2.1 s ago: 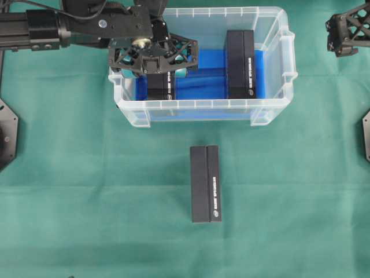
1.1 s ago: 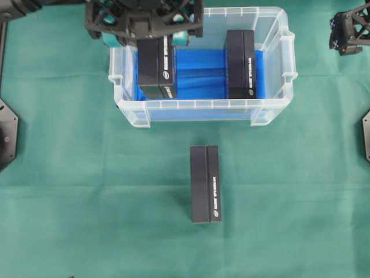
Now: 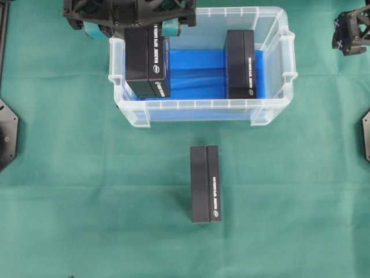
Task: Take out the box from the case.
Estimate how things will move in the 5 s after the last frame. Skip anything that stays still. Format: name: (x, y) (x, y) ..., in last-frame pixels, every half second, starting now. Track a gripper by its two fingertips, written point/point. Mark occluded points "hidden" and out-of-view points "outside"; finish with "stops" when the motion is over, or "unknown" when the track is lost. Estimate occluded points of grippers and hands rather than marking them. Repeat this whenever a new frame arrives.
black camera box: (148, 46) (148, 46) (148, 62) (147, 83) (146, 107) (139, 150) (135, 176) (137, 181) (138, 185) (140, 185) (143, 182)
robot's left gripper: (128, 26)/(162, 26) (128, 26)/(162, 26) (128, 26)/(162, 25) (129, 32)/(162, 32) (127, 96)/(162, 96) (118, 155)/(153, 155) (114, 168)/(149, 169) (121, 174)/(154, 176) (124, 181)/(151, 182) (126, 182)/(151, 182) (131, 178)/(155, 178)

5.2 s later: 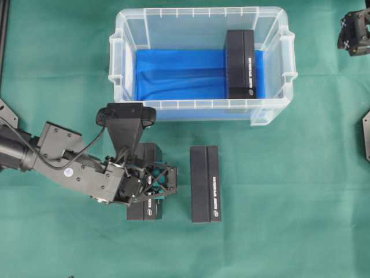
robot's left gripper: (131, 178)/(156, 178) (125, 179)/(166, 180) (123, 181)/(165, 181) (112, 175)/(160, 174) (100, 179)/(148, 180) (39, 182)/(87, 182) (41, 163)/(88, 164) (34, 104)/(80, 102) (21, 64)/(67, 63) stops
robot's right gripper: (339, 39)/outside (339, 39)/outside (340, 39)/outside (340, 39)/outside (340, 39)/outside (342, 41)/outside (342, 43)/outside (344, 44)/outside (345, 44)/outside (344, 44)/outside (335, 47)/outside

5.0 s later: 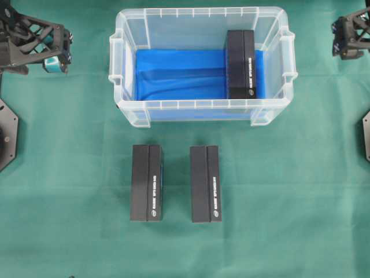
robot's right gripper: (335, 47)/outside (309, 48)/(352, 51) (256, 47)/(299, 48) (223, 45)/(265, 46) (223, 45)/(266, 46) (224, 44)/(267, 45) (225, 44)/(268, 45) (228, 47)/(271, 47) (226, 51)/(268, 51) (223, 61)/(263, 60) (221, 67)/(259, 66)

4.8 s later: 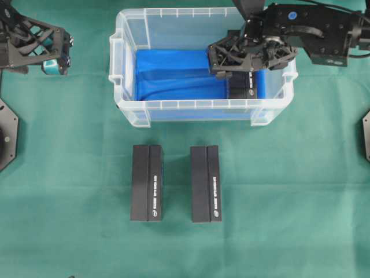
black camera box: (240, 67) (240, 67) (243, 67) (241, 68) (246, 65) (254, 58) (262, 50) (265, 47) (265, 46) (265, 45) (263, 58)
robot's right gripper: (222, 66)/(260, 65) (221, 68)/(259, 66) (228, 65)/(256, 67) (228, 65)/(255, 67) (230, 60)/(259, 62) (240, 45)/(273, 47) (246, 28)/(282, 31) (250, 24)/(287, 27) (250, 24)/(287, 27) (250, 24)/(287, 26) (246, 38)/(283, 39)

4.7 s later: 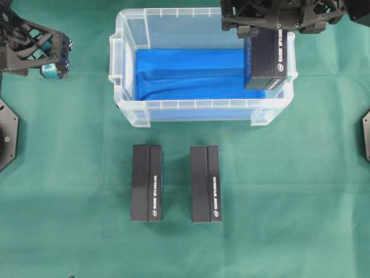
black camera box: (265, 44) (263, 79) (264, 125) (268, 163) (264, 177) (262, 184) (259, 188) stops
robot's right gripper: (250, 23)/(287, 25) (243, 61)/(280, 62) (248, 128)/(287, 128) (252, 159)/(291, 159) (249, 165)/(285, 164) (248, 176)/(279, 177) (248, 180)/(277, 181) (248, 180)/(277, 181) (242, 180)/(284, 180) (240, 176)/(284, 178) (245, 163)/(295, 166)

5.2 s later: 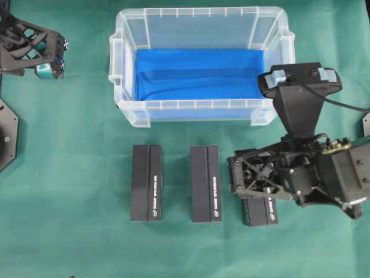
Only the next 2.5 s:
robot's right gripper: (246, 162)/(296, 164) (290, 163)/(341, 165) (309, 154)/(359, 155) (317, 96)/(366, 96) (315, 55)/(361, 55) (315, 50)/(361, 51)

